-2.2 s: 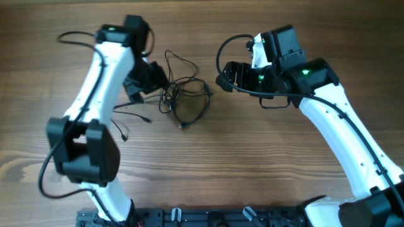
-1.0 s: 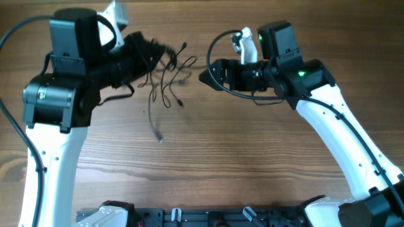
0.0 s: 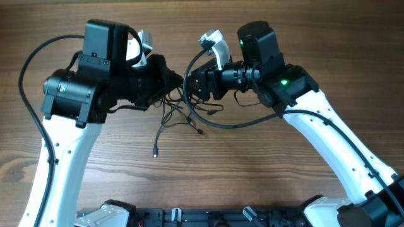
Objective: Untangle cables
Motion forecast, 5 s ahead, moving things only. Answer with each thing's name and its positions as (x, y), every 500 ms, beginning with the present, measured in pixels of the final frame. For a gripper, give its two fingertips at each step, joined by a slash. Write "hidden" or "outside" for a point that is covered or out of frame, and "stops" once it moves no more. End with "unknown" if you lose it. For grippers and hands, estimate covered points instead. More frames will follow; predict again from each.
thick black cable: (184, 91) (179, 85) (184, 75) (188, 82) (191, 93) (193, 93) (195, 84) (182, 87) (161, 101) (163, 104) (164, 99)
thin black cable: (175, 108) (170, 106) (179, 103) (183, 105) (184, 108) (186, 104) (190, 90) (178, 91) (157, 105) (158, 106) (161, 104)
thin black USB cable: (189, 107) (182, 122) (193, 120) (196, 121) (196, 123) (198, 116) (205, 95) (190, 92) (162, 108) (165, 110) (169, 107)
robot's left gripper: (181, 80)/(181, 80) (181, 78)/(181, 78) (161, 78)/(161, 78) (175, 79)/(175, 79) (186, 92)/(186, 92) (167, 81)/(167, 81) (144, 83)/(144, 83) (144, 74)/(144, 74) (162, 76)/(162, 76) stops
robot's right gripper: (180, 85)/(192, 75) (183, 83)/(184, 82) (192, 67)/(192, 67) (198, 77)/(211, 62) (192, 96)/(197, 86) (195, 68)/(195, 68) (254, 38)/(254, 38) (271, 55)/(296, 66) (182, 96)/(201, 82) (178, 100)/(195, 81) (164, 92)/(184, 80)

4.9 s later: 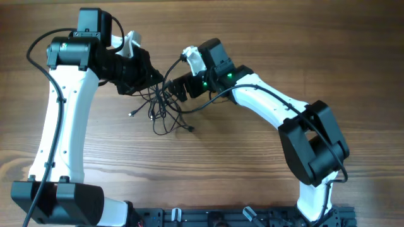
thick black cable: (164, 102) (163, 88) (156, 91) (149, 93) (163, 94) (167, 96) (169, 98) (164, 94) (162, 92) (187, 61) (203, 63)
thin black cable: (159, 106) (169, 96) (158, 98) (148, 101) (160, 103) (163, 103) (164, 103) (161, 103) (160, 102) (211, 65) (278, 54)
thin black USB cable: (167, 110) (180, 98) (166, 100) (153, 102) (169, 106) (172, 108) (173, 108) (171, 108) (170, 107) (220, 69) (261, 78)
robot's left gripper: (162, 79)/(162, 79) (152, 83)/(152, 83) (121, 74)/(121, 74) (137, 66)/(137, 66) (166, 71)/(166, 71) (166, 76)/(166, 76) (166, 76)/(166, 76) (158, 73)/(158, 73) (162, 71)/(162, 71) (143, 71)/(143, 71) (118, 63)/(118, 63)
robot's right gripper: (169, 90)/(190, 79) (190, 66)/(190, 66) (278, 28)/(278, 28) (248, 55)/(280, 58) (192, 102)/(208, 82) (182, 103)/(188, 88) (175, 92)/(185, 78) (179, 93)/(198, 96) (171, 94)/(185, 101) (213, 46)/(213, 47) (318, 38)/(319, 38)

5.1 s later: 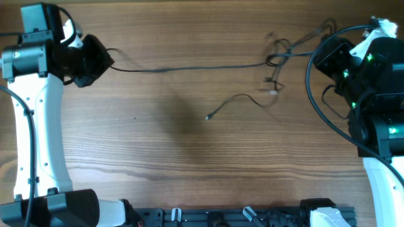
thick black cable: (205, 66) (194, 118) (199, 123) (189, 125) (180, 126) (177, 85) (175, 64) (173, 75) (170, 81) (167, 84) (161, 65)
thin black cable: (292, 54) (285, 60) (265, 62) (262, 64) (260, 66) (286, 86) (302, 98) stops
thin black USB cable: (268, 82) (269, 82) (252, 81) (246, 85) (240, 88) (254, 98) (263, 103) stops
robot's left gripper: (111, 62)/(111, 62) (97, 70)/(111, 52) (200, 91)/(225, 105) (238, 98)/(251, 111) (242, 97)/(242, 97) (178, 9)/(178, 9) outside outside (125, 52)/(137, 40) (183, 94)/(205, 87) (194, 102)/(200, 101)
robot's right gripper: (327, 38)/(327, 38) (309, 34)/(309, 34) (276, 31)/(276, 31) (269, 27)/(270, 27) (280, 33)/(280, 33) (305, 52)/(314, 62) (295, 54)/(316, 78) stops

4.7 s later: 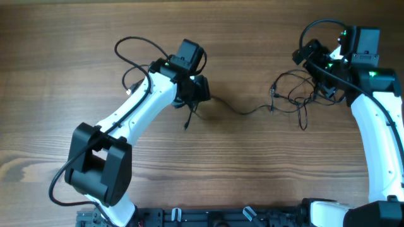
thick black cable: (165, 85) (158, 51) (151, 17) (119, 12) (69, 27) (39, 35) stops
robot's left gripper: (188, 100)/(206, 95) (197, 101)/(197, 101) outside outside outside (71, 32)/(76, 7) (184, 72)/(210, 63) (197, 89)/(228, 89) (154, 86)/(184, 76) (155, 85)/(185, 76) (155, 89)/(185, 80)
robot's right gripper: (294, 54)/(315, 78) (294, 54)/(315, 78) (294, 54)/(315, 78) (294, 54)/(315, 78) (294, 54)/(315, 78) (294, 54)/(315, 78) (297, 66)/(316, 92) (303, 84)/(328, 107) (295, 88)/(312, 97) (296, 93)/(296, 93) (302, 95)/(322, 106)

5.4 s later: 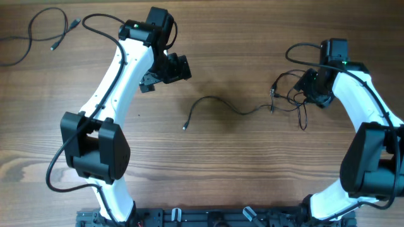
thin black cable: (300, 98) (298, 95) (266, 84) (235, 73) (217, 75) (208, 73) (189, 74) (117, 88) (184, 44) (186, 41) (188, 38)
thin black USB cable: (263, 103) (260, 100) (252, 99) (243, 98) (239, 105) (235, 112) (229, 117) (158, 110) (211, 108) (212, 115) (213, 122)
robot's left gripper: (155, 88)/(185, 79) (156, 87)/(186, 77) (180, 73)/(206, 66) (193, 77)/(218, 71) (206, 76)/(208, 76) (175, 59)/(175, 59) (140, 57)/(140, 57) (91, 63)/(91, 63) (174, 29)/(174, 29) (183, 16)/(183, 16) outside
robot's right gripper: (300, 89)/(313, 98) (300, 87)/(300, 87) (282, 60)/(282, 60) (246, 70)/(246, 70) (241, 71)/(241, 71) (271, 85)/(280, 89) (270, 94)/(283, 99) (281, 94)/(294, 100) (246, 85)/(261, 88) (245, 85)/(261, 88) (244, 89)/(260, 92)

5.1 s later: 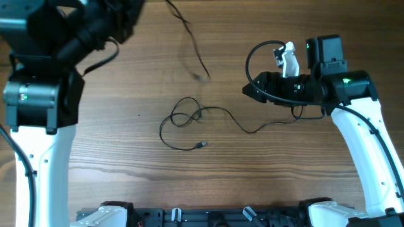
thin black cable: (188, 38) (118, 49) (75, 67) (48, 86) (49, 94) (47, 96) (46, 93) (50, 79) stops
robot's left gripper: outside outside (27, 27)/(27, 27) outside outside (9, 149)/(9, 129) (10, 131)/(10, 129) (0, 91)/(0, 91) (21, 81)/(28, 60) (69, 84)/(84, 62) (73, 85)/(93, 67)
robot's right gripper: (244, 91)/(261, 94) (245, 94)/(263, 97) (245, 94)/(264, 97) (243, 93)/(260, 98) (237, 95)/(255, 99) (235, 94)/(253, 97) (236, 93)/(253, 97) (237, 100)/(254, 105) (235, 94)/(254, 99) (233, 89)/(254, 95) (233, 89)/(254, 95)

